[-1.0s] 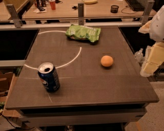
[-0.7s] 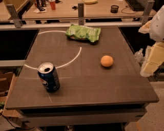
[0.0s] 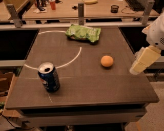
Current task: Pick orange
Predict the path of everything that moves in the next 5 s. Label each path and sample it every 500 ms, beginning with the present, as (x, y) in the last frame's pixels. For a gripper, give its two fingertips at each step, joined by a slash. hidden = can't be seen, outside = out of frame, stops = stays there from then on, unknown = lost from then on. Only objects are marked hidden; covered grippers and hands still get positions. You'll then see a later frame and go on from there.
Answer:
robot gripper: (133, 72)/(143, 31) (123, 67)/(141, 33) (117, 66)/(134, 34) (112, 69)/(124, 35) (109, 71)/(114, 37) (109, 72)/(114, 38) (110, 74)/(115, 41) (109, 75)/(113, 45) (108, 75)/(110, 46) (106, 72)/(108, 47) (104, 67)/(105, 53)

